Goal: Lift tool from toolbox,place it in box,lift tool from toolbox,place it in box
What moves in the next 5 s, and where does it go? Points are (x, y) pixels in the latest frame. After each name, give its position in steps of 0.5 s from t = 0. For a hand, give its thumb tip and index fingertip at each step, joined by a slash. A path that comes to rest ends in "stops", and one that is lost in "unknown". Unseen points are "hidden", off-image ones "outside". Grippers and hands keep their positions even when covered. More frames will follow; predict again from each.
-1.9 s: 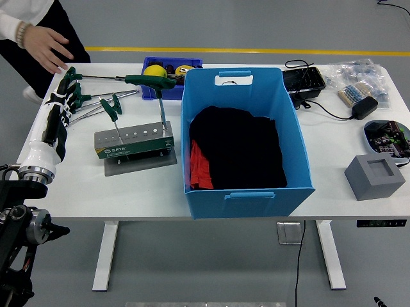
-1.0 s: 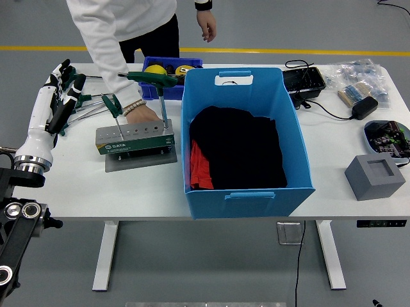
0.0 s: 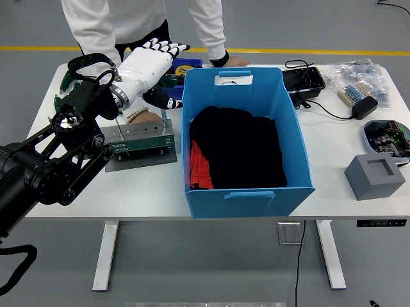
large green T-handle hex key: (157, 93) (157, 93) (157, 93) (157, 93) (158, 94) (159, 95) (159, 94) (161, 91) (165, 86) (171, 77) (173, 78)
small green T-handle hex key: (116, 119) (116, 119) (116, 119) (116, 119) (117, 119) (117, 119) (117, 119) (117, 119) (120, 118) (126, 115) (133, 128)
grey and green metal tool rack: (137, 145) (137, 145) (137, 145) (137, 145) (137, 145) (138, 145) (138, 145) (138, 145) (140, 144) (145, 137) (152, 145)
left robot hand: (182, 105)/(189, 47) (174, 106)/(174, 64) (167, 105)/(160, 73) (164, 100)/(149, 71) (166, 103)/(147, 74) (169, 104)/(149, 76) (172, 98)/(150, 72) (176, 90)/(151, 67) (177, 84)/(158, 62) (182, 76)/(164, 56) (184, 79)/(167, 58)
human hand on the left: (163, 123)/(152, 131) (163, 123)/(152, 131) (163, 123)/(152, 131) (163, 123)/(152, 131) (163, 123)/(153, 131) (163, 123)/(153, 131) (163, 123)/(153, 131) (163, 123)/(153, 131) (164, 122)/(155, 131) (168, 112)/(158, 122) (155, 126)/(143, 130)

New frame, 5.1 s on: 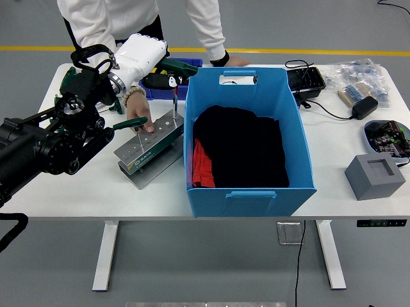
large green T-handle hex key: (173, 79) (174, 78) (176, 76) (183, 72) (190, 58) (205, 48) (249, 72) (259, 113) (253, 128) (246, 126) (238, 131)
small green T-handle hex key: (135, 131) (128, 122) (125, 123) (131, 118) stops
left robot hand: (184, 81)/(168, 59) (183, 79)/(168, 58) (187, 76)/(171, 54) (192, 71)/(178, 48) (199, 58)/(185, 32) (213, 49)/(200, 20) (258, 73)/(245, 42) (268, 112)/(260, 84) (262, 125)/(255, 100) (256, 121)/(247, 98) (251, 125)/(242, 104)
right robot hand: (366, 306)/(370, 306) (366, 306)/(370, 306) (367, 306)/(370, 305) (367, 306)/(371, 306) (368, 306)/(372, 306) outside outside (370, 306)/(374, 305) (371, 306)/(375, 303) (370, 306)/(374, 299) (370, 306)/(374, 297)
human hand on the right: (223, 68)/(249, 65) (223, 68)/(249, 65) (223, 68)/(249, 65) (223, 68)/(249, 65) (228, 68)/(251, 65) (245, 65)/(257, 65) (235, 66)/(252, 66) (234, 60)/(246, 59) (216, 68)/(237, 64) stops

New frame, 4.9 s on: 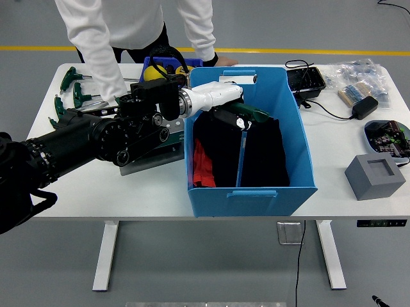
large green T-handle hex key: (242, 129) (223, 136) (206, 145) (212, 145) stops
small green T-handle hex key: (128, 118) (128, 118) (128, 118) (129, 118) (129, 119) (122, 122) stops
grey and green metal tool rack: (149, 145) (149, 145) (149, 145) (149, 145) (149, 145) (142, 149) stops
left robot hand: (251, 125)/(242, 104) (251, 125)/(245, 106) (257, 117)/(252, 102) (274, 109)/(272, 89) (252, 86)/(247, 65) (170, 55)/(163, 42) (106, 69)/(116, 83) (86, 98)/(100, 110) (88, 119)/(103, 128) (95, 120)/(112, 130) (98, 115)/(116, 127)
right robot hand: (370, 306)/(373, 297) (370, 306)/(374, 296) (371, 306)/(375, 296) (372, 306)/(376, 303) outside outside (373, 306)/(377, 306) (373, 306)/(377, 306) outside outside outside

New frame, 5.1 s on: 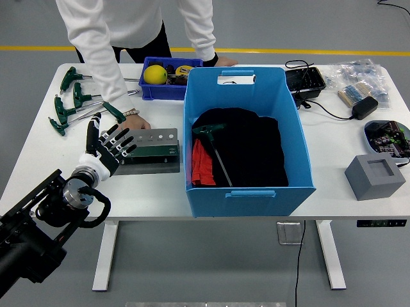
small green T-handle hex key: (119, 123) (119, 122) (119, 120) (121, 116) (121, 99) (119, 89) (123, 88) (148, 91) (218, 111) (234, 117) (252, 118)
left robot hand: (99, 114)/(117, 126) (101, 100)/(116, 117) (102, 89)/(115, 113) (119, 88)/(124, 103) (125, 74)/(126, 85) (129, 66)/(133, 80) (136, 73)/(137, 83) (160, 80)/(160, 89) (232, 111)/(222, 105) (240, 131)/(230, 109) (247, 134)/(249, 104)
human hand on the left: (150, 129)/(139, 136) (150, 128)/(139, 136) (149, 128)/(139, 136) (149, 128)/(139, 136) (140, 107)/(134, 124) (113, 89)/(100, 99) outside outside (24, 27)/(33, 35) outside outside
human hand on the right: (215, 68)/(236, 64) (215, 68)/(236, 64) (215, 68)/(236, 64) (215, 68)/(236, 64) (215, 68)/(236, 64) (212, 63)/(229, 62) (207, 53)/(215, 57) (167, 58)/(175, 61) outside outside outside

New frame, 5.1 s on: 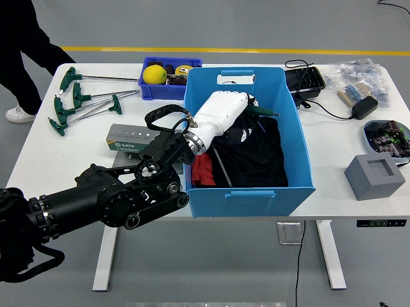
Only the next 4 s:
small green T-handle hex key: (258, 118) (255, 175) (251, 178) stops
left robot hand: (250, 132)/(256, 102) (250, 146)/(257, 108) (263, 141)/(268, 90) (230, 100)/(218, 58) (166, 101)/(149, 77) (145, 113)/(128, 93) stops

